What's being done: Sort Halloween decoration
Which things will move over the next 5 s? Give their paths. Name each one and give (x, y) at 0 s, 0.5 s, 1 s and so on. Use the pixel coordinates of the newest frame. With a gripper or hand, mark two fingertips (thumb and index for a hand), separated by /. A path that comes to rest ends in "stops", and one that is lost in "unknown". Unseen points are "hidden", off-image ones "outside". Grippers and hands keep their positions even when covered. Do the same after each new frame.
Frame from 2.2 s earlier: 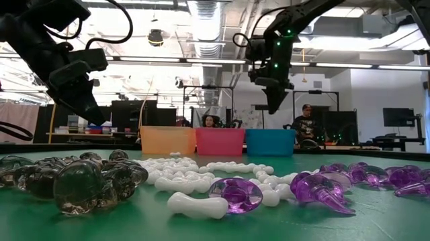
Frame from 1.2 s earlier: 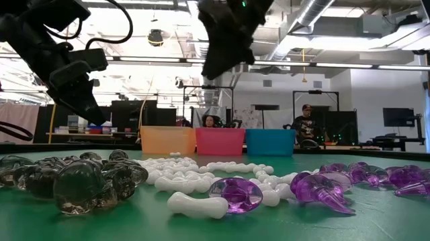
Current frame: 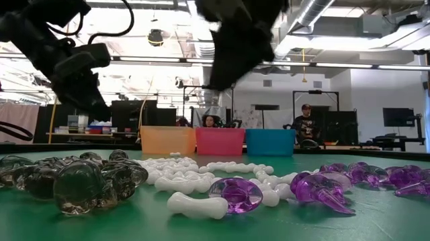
hand on the left: outside outside outside (367, 115)/(364, 118) (342, 111)/(338, 114) (325, 108)/(322, 110) (310, 103)/(310, 105) (305, 98)/(307, 101) (320, 95)/(323, 98) (332, 92)/(336, 96) (328, 92)/(332, 95)
hand on the right: outside outside outside (382, 109)/(378, 111) (358, 106)/(354, 109) (341, 100)/(337, 103) (330, 95)/(326, 98) (328, 89)/(323, 92) (344, 83)/(340, 86) (358, 81)/(354, 84) (353, 81)/(349, 84)
robot's left gripper: (106, 118)/(108, 116) (124, 84)/(125, 77) (117, 62)/(116, 53) (115, 59)/(115, 49) (115, 28)/(105, 12) (106, 17)/outside (108, 24)/(93, 5) (107, 52)/(94, 35) (110, 53)/(97, 37) (114, 58)/(105, 43) (117, 80)/(112, 67)
robot's right gripper: (211, 85)/(219, 87) (237, 8)/(239, 12) outside outside outside (354, 23)/(350, 31) (344, 49)/(340, 56) (343, 49)/(339, 55) (342, 54)/(338, 60) (335, 59)/(333, 67) (275, 79)/(274, 86)

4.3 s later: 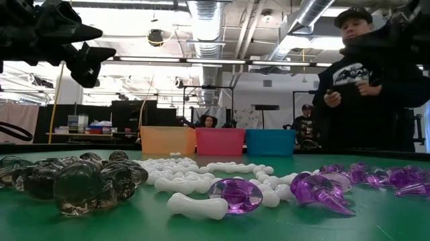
hand on the left: (334, 92)/(338, 96) (330, 92)/(334, 95) (326, 92)/(330, 95) (321, 93)/(325, 95) (321, 93)/(326, 96) (329, 93)/(334, 96) (333, 91)/(338, 94) (307, 91)/(313, 94) (280, 95)/(284, 98) (272, 98)/(276, 101) (270, 99)/(274, 102)
hand on the right: (360, 81)/(356, 84) (355, 81)/(351, 84) (350, 82)/(345, 84) (343, 82)/(339, 85) (344, 82)/(339, 86) (352, 82)/(347, 86) (356, 82)/(352, 85) (330, 83)/(325, 86) (303, 87)/(299, 90) (295, 89)/(290, 91) (293, 90)/(288, 93)
robot's left gripper: (112, 55)/(101, 39) (117, 71)/(111, 57) (116, 87)/(112, 76) (115, 91)/(112, 80) (114, 94)/(111, 83) stops
robot's right gripper: (339, 45)/(336, 53) (307, 79)/(307, 86) (231, 98)/(233, 103) (180, 138)/(191, 140) (187, 159)/(199, 159) (196, 165)/(201, 165) (203, 164)/(203, 164) (221, 124)/(222, 124) (244, 98)/(244, 98) (261, 98)/(261, 98) (264, 98)/(265, 98)

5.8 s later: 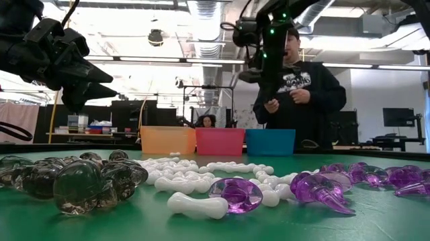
hand on the left: (272, 100)/(277, 102) (267, 102)/(271, 104) (269, 102)/(273, 105) (271, 102)/(275, 105) (272, 102)/(277, 105) (277, 102)/(282, 104) (273, 106)/(278, 108) (250, 105)/(253, 108) (231, 104)/(234, 107) (226, 104)/(230, 106) outside
hand on the right: (294, 90)/(290, 92) (294, 92)/(290, 94) (294, 93)/(289, 95) (293, 93)/(289, 96) (293, 93)/(288, 96) (294, 95)/(289, 99) (288, 101)/(283, 104) (265, 97)/(259, 100) (244, 93)/(240, 95) (234, 90)/(230, 93) (219, 85)/(215, 88)
robot's left gripper: (112, 95)/(109, 84) (112, 95)/(109, 84) (113, 95)/(110, 83) (113, 95)/(110, 83) (112, 99)/(109, 88) (107, 110)/(104, 101) stops
robot's right gripper: (269, 104)/(269, 104) (270, 122)/(275, 121) (227, 106)/(232, 110) (187, 91)/(189, 93) (171, 125)/(172, 126) (170, 151)/(170, 150) (178, 156)/(179, 155) (177, 158)/(177, 157) (179, 159)/(179, 159) (190, 140)/(191, 140) (178, 135)/(184, 137)

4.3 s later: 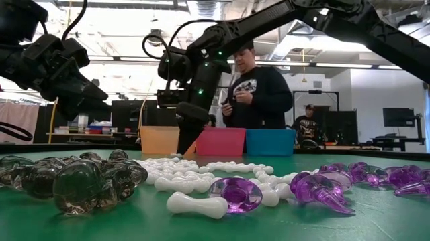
white toy bone: (176, 155) (176, 155) (176, 155) (180, 148) (185, 140) (190, 132) hidden hidden hidden hidden hidden
hand on the left: (226, 104)/(230, 106) outside outside outside outside (243, 84)/(247, 87) (272, 86)/(276, 88) (307, 87)/(311, 90) (333, 90)/(337, 92) (300, 98)/(302, 101) (287, 109)/(290, 112)
hand on the right: (240, 92)/(235, 94) (225, 87)/(221, 90) (210, 83)/(207, 86) (222, 81)/(219, 84) (240, 80)/(236, 84) (259, 80)/(254, 83) (295, 78)/(290, 81) (335, 76)/(331, 79) (361, 74)/(357, 78) (317, 82)/(312, 85) (298, 94)/(294, 98)
robot's right gripper: (183, 154)/(183, 154) (187, 135)/(191, 137) (168, 133)/(175, 135) (174, 158)/(180, 157) (180, 158)/(180, 158) (188, 135)/(188, 135) (233, 103)/(233, 103) (266, 105)/(266, 105) stops

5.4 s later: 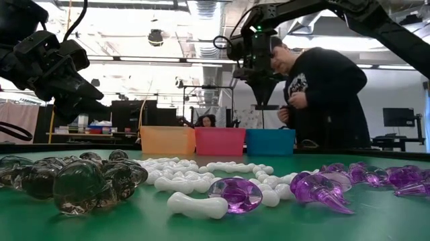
hand on the left: (284, 108)/(286, 111) (277, 94)/(280, 96) (248, 100)/(247, 104) outside outside outside outside outside outside outside outside
hand on the right: (293, 94)/(288, 99) (287, 79)/(282, 83) (243, 85)/(239, 89) outside outside outside outside outside outside outside outside
robot's right gripper: (263, 105)/(268, 105) (251, 99)/(256, 101) (234, 72)/(232, 78) (178, 67)/(175, 73) (177, 147)/(172, 147) (168, 163)/(163, 162) (169, 167)/(168, 167) (180, 133)/(180, 133) (218, 86)/(217, 86) (256, 94)/(256, 94) (254, 100)/(254, 101)

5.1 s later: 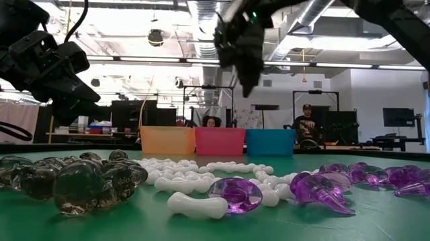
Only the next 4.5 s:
white toy bone: (150, 162) (150, 162) (150, 162) (145, 160) (144, 162) (144, 163) (168, 160) (187, 156) (200, 155) (210, 155)
robot's right gripper: (244, 95)/(244, 96) (176, 85)/(174, 87) (155, 106)/(151, 106) (148, 145)/(143, 144) (148, 169)/(144, 166) (152, 170)/(152, 170) (166, 132)/(166, 133) (230, 107)/(230, 107) (263, 122)/(264, 122) (252, 118)/(254, 120)

